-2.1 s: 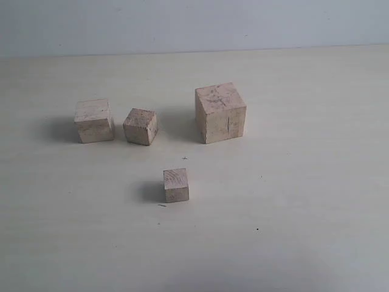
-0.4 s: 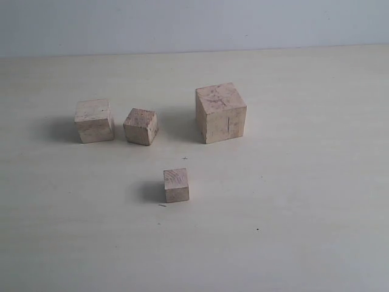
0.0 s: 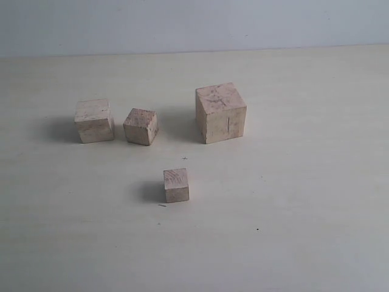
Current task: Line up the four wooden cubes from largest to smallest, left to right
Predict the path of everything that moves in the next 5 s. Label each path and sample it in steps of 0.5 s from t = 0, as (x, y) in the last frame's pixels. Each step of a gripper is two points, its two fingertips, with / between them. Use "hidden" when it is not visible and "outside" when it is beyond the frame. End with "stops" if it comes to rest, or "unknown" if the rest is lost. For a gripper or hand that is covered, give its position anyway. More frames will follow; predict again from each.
largest wooden cube: (221, 113) (221, 113) (221, 113) (221, 113) (221, 113) (221, 113) (221, 112) (221, 109) (165, 66) (115, 101) (133, 133)
robot's right gripper: outside outside (312, 29)/(312, 29) (238, 69)/(238, 69) (189, 59)/(244, 46) (186, 88)/(237, 77) (189, 105)/(237, 93) (198, 113)/(236, 106) (129, 59)/(162, 37) (103, 130)/(105, 93) (128, 161)/(130, 126)

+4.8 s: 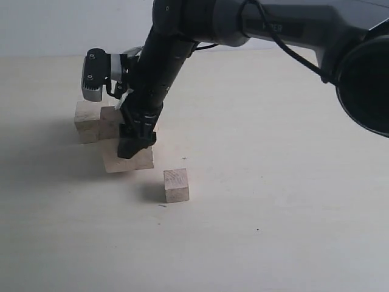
largest wooden cube: (126, 139) (144, 122) (143, 133) stops
second-smallest wooden cube: (140, 127) hidden hidden hidden hidden hidden (148, 106) stops
robot's right gripper: (121, 155)/(122, 120) (139, 141)/(143, 107) (140, 149)/(142, 117) (139, 151)/(143, 119) (137, 151)/(142, 117) (133, 145)/(140, 107) (150, 145)/(152, 106) (154, 145)/(155, 105) (122, 116)/(131, 76) (70, 82)/(99, 47) (43, 60)/(84, 35)

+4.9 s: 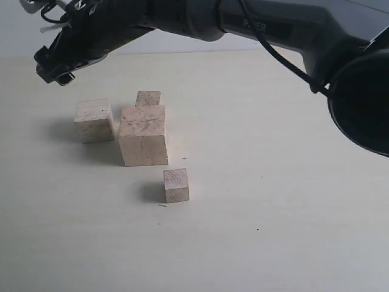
second-largest wooden cube: (94, 121) (94, 121) (94, 121) (94, 121) (94, 121) (94, 121) (94, 121) (94, 121) (94, 121) (92, 120) (77, 89)
robot's right gripper: (41, 70)/(79, 40) (51, 81)/(98, 73) (50, 83)/(100, 79) (73, 78)/(113, 58) (113, 53)/(131, 32) (85, 81)/(96, 55) (71, 112)/(82, 84) (78, 119)/(89, 92) (80, 123)/(91, 95) (83, 126)/(92, 101) (67, 94)/(77, 67)

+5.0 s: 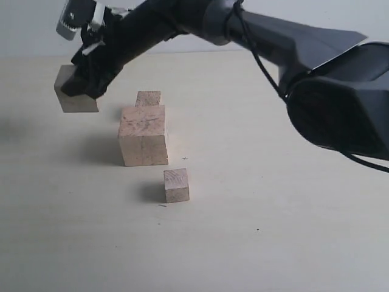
second-largest wooden cube: (77, 89) (162, 66) (205, 84) (192, 133) (189, 135) (188, 137) (188, 139) (186, 139) (184, 139) stops
robot's right gripper: (67, 94)/(77, 67) (123, 30)/(134, 2) (197, 106)/(196, 83) (185, 138)/(182, 116) (181, 141)/(181, 120) (184, 143)/(184, 122) (185, 129)/(186, 106) (218, 128)/(229, 107) (203, 136)/(216, 118) (202, 136)/(215, 118) (207, 87)/(230, 72)

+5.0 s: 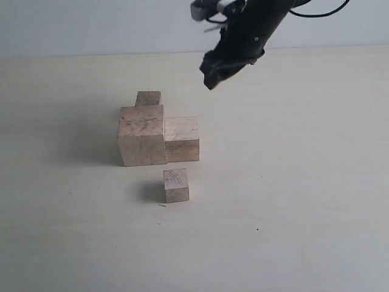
second-smallest wooden cube: (148, 106) (148, 106) (148, 106) (149, 106) (149, 106) (151, 98) (164, 58) (192, 41) (207, 78) (223, 116) (228, 138)
robot's right gripper: (207, 87)/(230, 72) (129, 46)/(162, 42) (133, 81)/(164, 81) (131, 90)/(168, 90) (132, 99)/(168, 99) (135, 96)/(162, 95) (153, 60)/(179, 52) (183, 18)/(209, 10) (229, 69)/(239, 54) (232, 135)/(225, 114) (220, 143)/(215, 123)

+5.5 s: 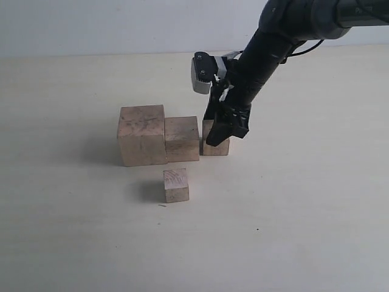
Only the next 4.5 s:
smallest wooden cube: (176, 185) (176, 185) (176, 185) (176, 185) (176, 185) (176, 185) (176, 185) (176, 185) (178, 182) (186, 166)
robot's right gripper: (211, 145)/(208, 125) (208, 138)/(208, 110) (239, 130)/(254, 106) (229, 146)/(246, 125) (227, 143)/(244, 122) (204, 105)/(204, 105) (160, 150)/(160, 150) (153, 186)/(202, 181) (152, 191)/(199, 185) (167, 193)/(195, 187)

